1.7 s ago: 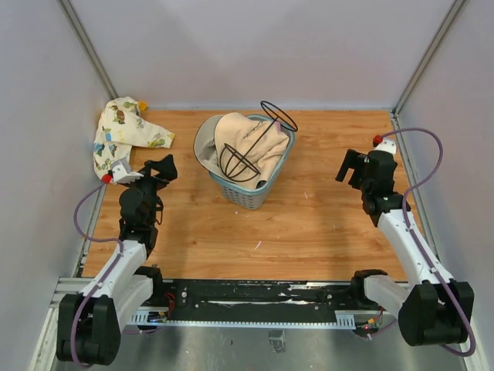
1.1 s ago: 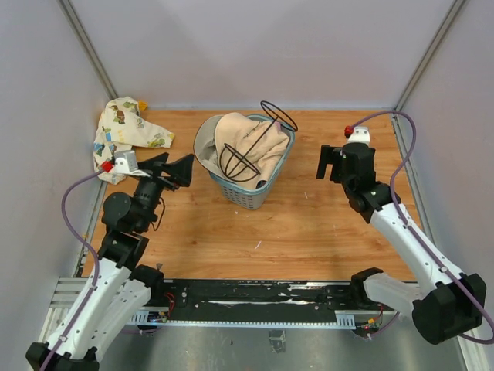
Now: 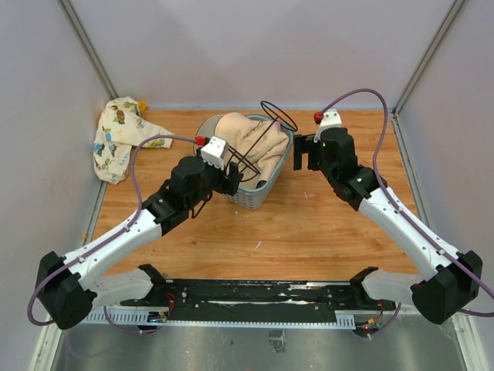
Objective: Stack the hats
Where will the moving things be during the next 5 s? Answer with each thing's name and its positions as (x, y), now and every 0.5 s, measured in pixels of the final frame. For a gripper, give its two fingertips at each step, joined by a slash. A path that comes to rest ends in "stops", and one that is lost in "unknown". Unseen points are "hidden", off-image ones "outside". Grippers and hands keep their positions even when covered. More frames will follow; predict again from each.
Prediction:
black wire hat stand: (257, 142) (262, 141) (266, 139) (270, 142) (278, 147) (292, 164) (307, 189) (308, 189) (306, 182) (303, 176) (306, 178)
robot's left gripper: (223, 164)/(242, 173) (231, 164)/(235, 166) (242, 158)/(242, 158) (247, 146)/(247, 146) (254, 141)/(254, 141) (269, 153)/(269, 153) (291, 179)/(291, 179) (294, 182)/(294, 182) (296, 186)/(296, 186) (296, 180)/(296, 180) (303, 181)/(304, 181)
robot's right gripper: (296, 152)/(326, 148) (296, 151)/(320, 147) (291, 146)/(311, 141) (284, 143)/(303, 137) (296, 148)/(315, 137) (302, 168)/(322, 155) (300, 183)/(318, 167) (300, 190)/(315, 178) (297, 186)/(305, 181) (298, 179)/(299, 179) (304, 181)/(304, 181)

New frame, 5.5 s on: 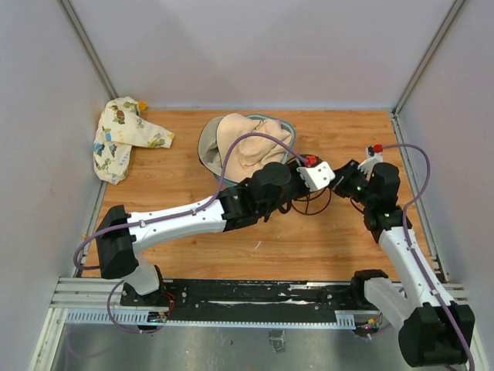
black wire hat stand: (311, 184) (311, 179) (314, 173) (314, 164) (315, 159) stops
robot's left gripper: (308, 162)/(315, 173) (299, 147)/(314, 163) (293, 137)/(313, 154) (261, 128)/(285, 140) (252, 129)/(278, 139) (243, 135)/(269, 142) (231, 146)/(257, 151) (229, 144)/(257, 148) (228, 140)/(254, 143) (241, 139)/(267, 146) (257, 137)/(282, 148)
robot's right gripper: (320, 175)/(320, 175) (322, 168)/(323, 168) (331, 166)/(332, 166) (333, 156)/(333, 156) (332, 150)/(342, 163) (335, 156)/(355, 168) (322, 168)/(351, 171) (324, 183)/(355, 184) (326, 174)/(358, 176) (328, 170)/(359, 174) (328, 169)/(360, 173)

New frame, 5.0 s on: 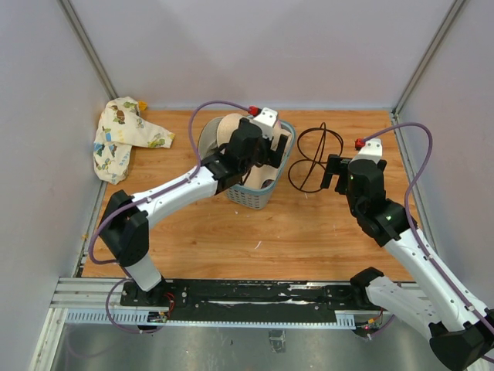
beige bucket hat: (252, 148) (252, 145) (253, 142) (254, 138) (253, 150) (256, 152) (256, 152) (256, 152) (257, 150) stops
pink hat: (276, 139) (275, 143) (275, 146) (274, 150) (274, 150) (274, 150) (274, 150) (274, 150) hidden hidden hidden
robot's left gripper: (256, 137)/(281, 148) (264, 137)/(274, 141) (267, 136)/(267, 136) (267, 116)/(267, 116) (263, 129)/(265, 130) (257, 134)/(270, 140) (252, 131)/(267, 136) (246, 132)/(260, 136) (253, 138)/(257, 139) (255, 130)/(255, 130) (253, 104)/(253, 104)
robot's right gripper: (328, 169)/(360, 173) (329, 169)/(361, 173) (328, 171)/(359, 174) (323, 170)/(354, 173) (314, 170)/(344, 171) (306, 169)/(335, 169) (303, 165)/(331, 164) (302, 164)/(331, 163) (302, 163)/(330, 163) (302, 164)/(330, 163) (302, 159)/(331, 159)

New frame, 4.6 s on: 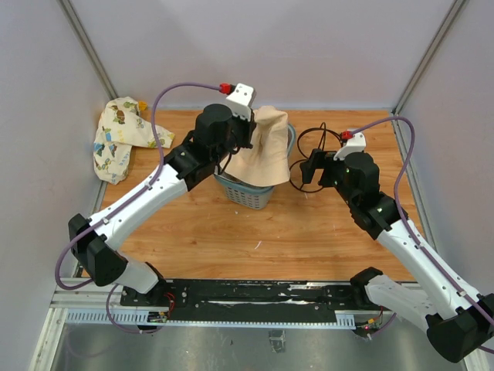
beige bucket hat: (259, 148) (259, 146) (263, 135) (270, 123) (280, 116) (305, 126) (317, 121) (333, 118) (331, 135) (322, 148) (320, 146)
robot's left gripper: (255, 122)/(255, 122) (255, 109)/(255, 109) (262, 106)/(262, 106) (262, 96)/(262, 96) (278, 74)/(278, 74) (322, 81)/(322, 81) (335, 79)/(335, 79) (341, 70)/(341, 70) (336, 100)/(336, 100) (325, 110)/(325, 110) (321, 110)/(321, 110)
robot's right gripper: (302, 163)/(330, 163) (301, 160)/(329, 159) (290, 179)/(315, 175) (290, 184)/(315, 181) (314, 167)/(343, 170) (352, 163)/(382, 175) (361, 164)/(392, 177) (365, 163)/(396, 177) (367, 162)/(399, 176) (337, 168)/(367, 175) (293, 182)/(321, 183)

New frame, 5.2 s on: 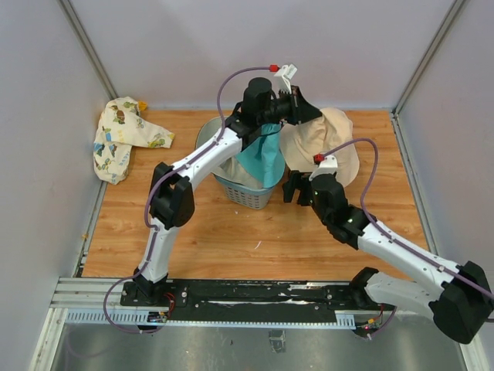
teal bucket hat: (259, 151) (248, 146) (240, 143) (237, 141) (235, 140) stops
light blue plastic basket: (252, 162) (240, 159) (233, 156) (232, 154) stops
grey bucket hat: (229, 150) (215, 145) (205, 140) (203, 138) stops
robot's left gripper: (320, 113)/(320, 113) (307, 121)/(307, 121) (295, 118)/(295, 118) (298, 116)/(298, 116) (309, 129)/(309, 129) (306, 133)/(308, 133) (295, 131)/(302, 132) (290, 131)/(298, 131) (284, 133)/(295, 133) (282, 138)/(293, 139) (294, 143)/(305, 142)
robot's right gripper: (285, 184)/(309, 184) (268, 181)/(286, 179) (245, 175)/(265, 169) (250, 170)/(273, 162) (279, 181)/(305, 173) (308, 170)/(338, 169) (323, 135)/(354, 142) (363, 71)/(392, 86) (361, 126)/(388, 140) (347, 136)/(374, 149) (329, 133)/(355, 143)

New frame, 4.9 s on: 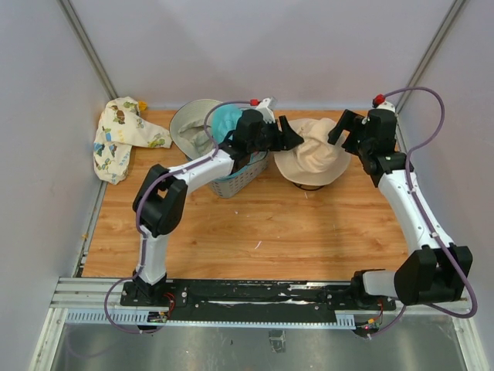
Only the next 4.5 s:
teal bucket hat: (233, 140) (230, 138) (230, 138) (230, 138) (231, 140) (231, 141) (231, 141) (236, 140) (258, 138) (285, 136)
robot's left gripper: (292, 140)/(303, 140) (295, 148)/(305, 146) (284, 156)/(294, 153) (279, 144)/(290, 141) (236, 120)/(254, 119) (231, 135)/(249, 134) (237, 137)/(251, 136) (239, 132)/(240, 132) (244, 92)/(244, 92) (287, 105)/(287, 105)
robot's right gripper: (331, 133)/(357, 143) (326, 129)/(351, 138) (326, 128)/(353, 136) (330, 126)/(359, 132) (313, 127)/(343, 129) (307, 129)/(337, 129) (307, 129)/(337, 130) (309, 130)/(339, 131) (312, 132)/(342, 134) (319, 142)/(344, 149)

